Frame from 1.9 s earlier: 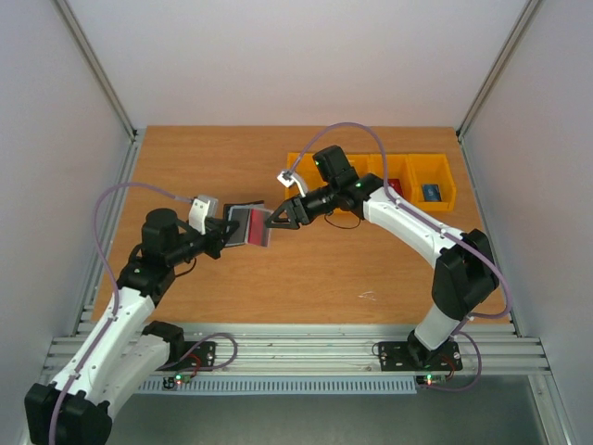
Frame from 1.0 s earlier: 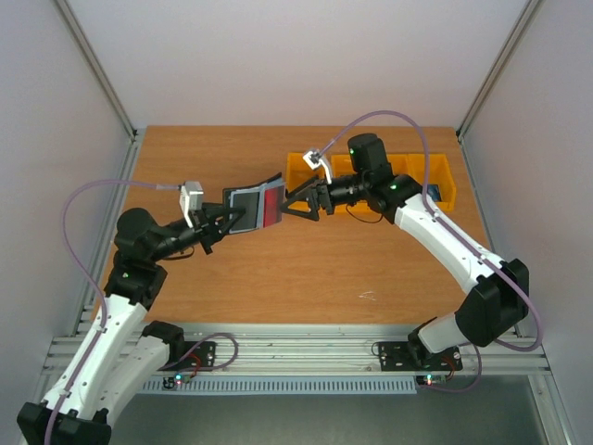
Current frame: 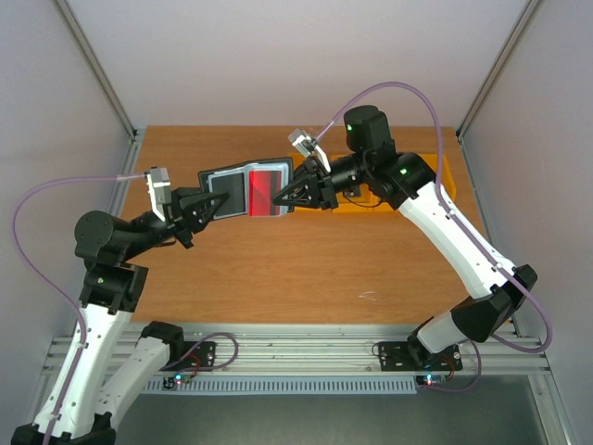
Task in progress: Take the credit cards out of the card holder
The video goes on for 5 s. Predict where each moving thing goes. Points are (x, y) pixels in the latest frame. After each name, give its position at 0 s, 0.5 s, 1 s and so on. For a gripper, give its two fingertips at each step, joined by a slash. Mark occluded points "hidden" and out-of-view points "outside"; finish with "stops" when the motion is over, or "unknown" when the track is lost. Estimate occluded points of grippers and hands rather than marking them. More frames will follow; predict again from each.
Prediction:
black card holder with clear sleeves: (246, 189) (262, 191) (245, 208) (234, 208) (230, 202) (238, 211) (239, 212) (240, 212) (243, 211) (258, 218) (264, 247)
red credit card: (265, 193) (270, 195) (253, 212) (243, 212) (241, 207) (247, 216) (245, 218) (245, 219) (245, 217) (239, 217) (233, 218)
black credit card: (228, 195) (247, 194) (233, 214) (218, 213) (211, 209) (217, 217) (216, 219) (217, 219) (220, 218) (236, 225) (250, 252)
robot's left gripper: (227, 189)/(227, 190) (180, 178)/(199, 177) (215, 198)/(222, 201) (233, 212)/(236, 216) (235, 208)/(235, 208) (237, 216)/(237, 216) (237, 218)/(237, 218) (235, 216)/(235, 217) (235, 217)/(235, 217) (229, 217)/(229, 217) (224, 219)/(224, 219)
robot's right gripper: (274, 202)/(272, 199) (269, 193)/(269, 191) (261, 215)/(262, 213) (250, 220)/(250, 218) (247, 214)/(247, 212) (253, 228)/(252, 211) (260, 214)/(260, 213) (261, 215)/(261, 214) (264, 213)/(264, 212) (277, 212)/(278, 211) (273, 248)/(274, 247)

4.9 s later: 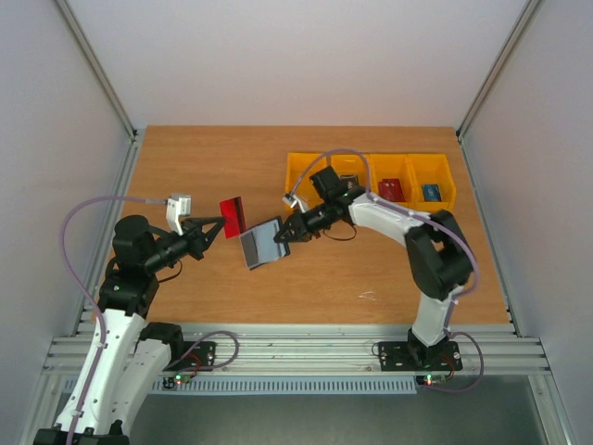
black card holder with clear sleeves: (264, 243) (265, 258) stops
red credit card: (233, 218) (233, 218) (233, 220) (234, 186) (235, 186) (288, 166) (353, 162) (392, 178) (388, 183) (389, 186) (390, 187)
black credit card: (249, 249) (251, 261) stops
robot's left gripper: (224, 219)/(224, 219) (224, 219)/(224, 219) (225, 222)/(225, 222) (227, 200)/(227, 200) (230, 195)/(230, 195) (232, 198)/(232, 198) (216, 207)/(218, 229) (186, 220)/(219, 238) (179, 225)/(214, 235) stops
robot's right gripper: (275, 239)/(275, 238) (278, 253)/(281, 253) (302, 215)/(312, 205) (283, 172)/(289, 155) (244, 194)/(250, 183) (243, 188)/(243, 188) (361, 150)/(361, 150) (398, 171)/(398, 171) (393, 175)/(393, 175) (391, 178)/(394, 178) (393, 163)/(402, 159)

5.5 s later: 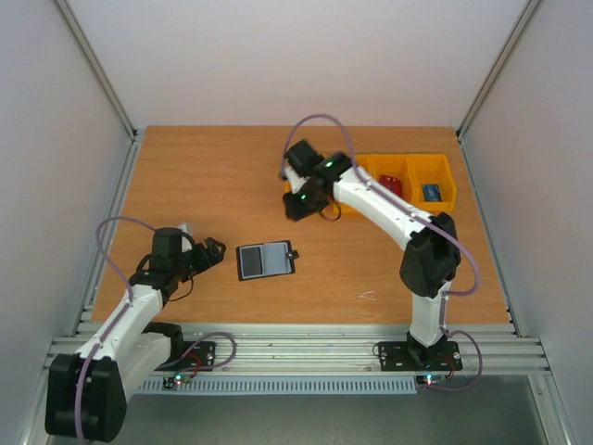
black card holder with clear sleeves: (266, 261) (266, 261) (266, 261) (266, 261) (266, 261) (265, 261) (265, 261) (266, 227) (261, 214) (259, 210) (261, 207)
black credit card: (251, 262) (251, 262) (251, 262) (251, 262) (251, 262) (251, 261) (252, 261) (255, 230) (253, 218) (251, 215) (254, 212)
robot's left gripper: (202, 259)/(225, 246) (217, 259)/(235, 245) (230, 257)/(248, 245) (238, 258)/(248, 252) (234, 258)/(246, 250) (241, 257)/(252, 251) (251, 252)/(252, 251) (258, 218)/(259, 218) (253, 203)/(254, 204) stops
robot's right gripper: (287, 215)/(295, 207) (259, 253)/(265, 250) (253, 257)/(258, 255) (255, 251)/(259, 249) (280, 248)/(289, 243) (271, 257)/(281, 253) (274, 256)/(283, 251) (275, 220)/(277, 214) (268, 214)/(269, 210) (262, 216)/(262, 215) (258, 215)/(258, 215)

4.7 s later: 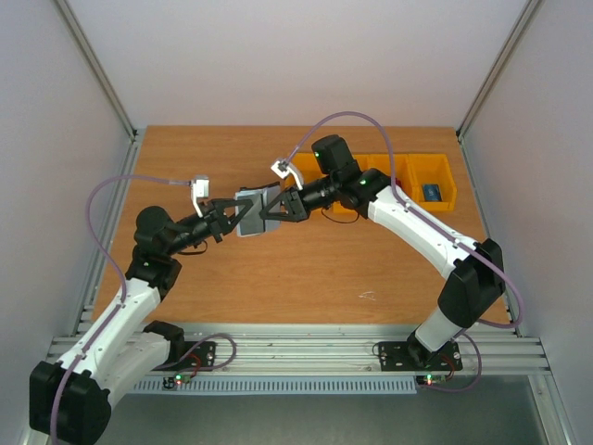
black card holder with clear sleeves: (258, 210) (263, 206) (268, 205) (274, 205) (273, 204) (272, 204) stops
black credit card: (251, 214) (255, 210) (260, 210) (264, 210) (264, 210) (265, 210) (263, 208) (261, 206) (260, 205) (265, 207) (279, 201)
robot's right gripper: (260, 216)/(260, 214) (260, 214)/(260, 214) (269, 211)/(269, 211) (272, 210)/(271, 206) (276, 203)/(276, 201) (280, 205)/(280, 204) (277, 213)/(277, 210) (268, 210)/(268, 207) (268, 206)/(268, 206) (272, 208)/(272, 208) (275, 206)/(275, 206)

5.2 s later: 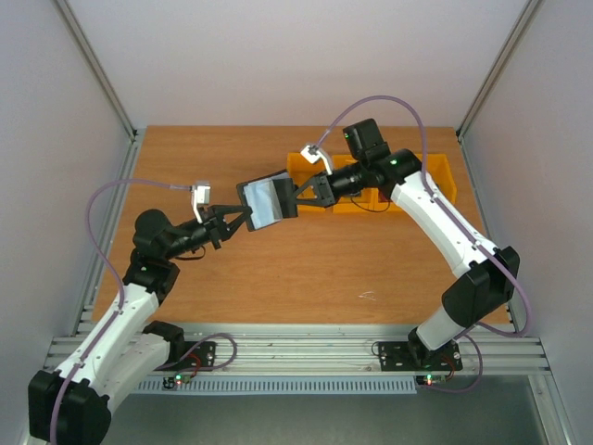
black card holder with clear sleeves: (267, 200) (254, 221) (247, 229) (245, 230) (245, 231) (245, 231) (245, 231) (245, 231) (257, 228) (257, 238) (248, 250)
black credit card: (285, 198) (340, 176) (348, 175) (347, 180) (347, 183) (347, 184) (347, 184) (347, 184) (347, 184) hidden (347, 184)
robot's left gripper: (251, 208)/(251, 208) (249, 225)/(249, 225) (243, 230)/(243, 230) (241, 230)/(241, 230) (241, 230)/(241, 230) (241, 231)/(241, 231) (241, 232)/(241, 232) (241, 232)/(241, 232) (247, 231)/(247, 231) (251, 241)/(251, 241) (227, 256)/(227, 256)
robot's right gripper: (290, 198)/(290, 198) (344, 168)/(344, 168) (362, 167)/(362, 167) (357, 174)/(357, 174) (356, 179)/(356, 179) (354, 179)/(354, 179) (350, 180)/(350, 180) (344, 182)/(351, 179) (341, 143)/(350, 139) (323, 173)/(334, 165) (260, 230)/(268, 223)

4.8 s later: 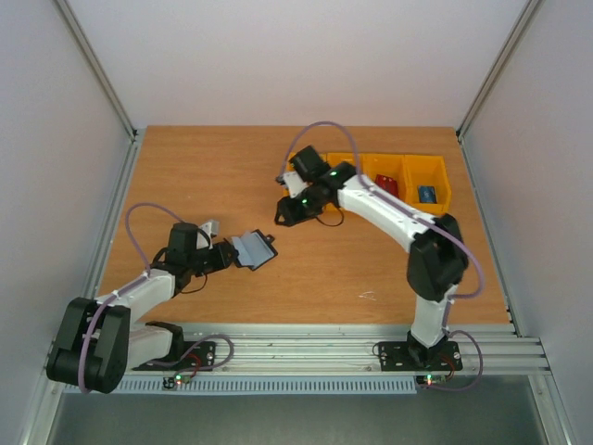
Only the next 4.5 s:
black card holder with clear sleeves: (252, 250) (244, 251) (244, 251) (244, 251) (244, 250) (245, 251) (245, 251) (252, 251) (257, 240) (251, 209)
robot's left gripper: (237, 252)/(237, 252) (222, 260)/(222, 260) (223, 259)/(223, 259) (225, 258)/(225, 258) (224, 258)/(226, 258) (225, 258)/(226, 258) (224, 258)/(227, 257) (218, 256)/(229, 248) (222, 246)/(235, 235) (231, 226)/(241, 221)
robot's right gripper: (276, 221)/(284, 213) (253, 232)/(261, 226) (245, 244)/(250, 241) (231, 250)/(237, 247) (234, 241)/(240, 236) (237, 240)/(250, 228) (238, 248)/(246, 238) (250, 241)/(250, 241) (260, 227)/(260, 227) (250, 200)/(250, 200)

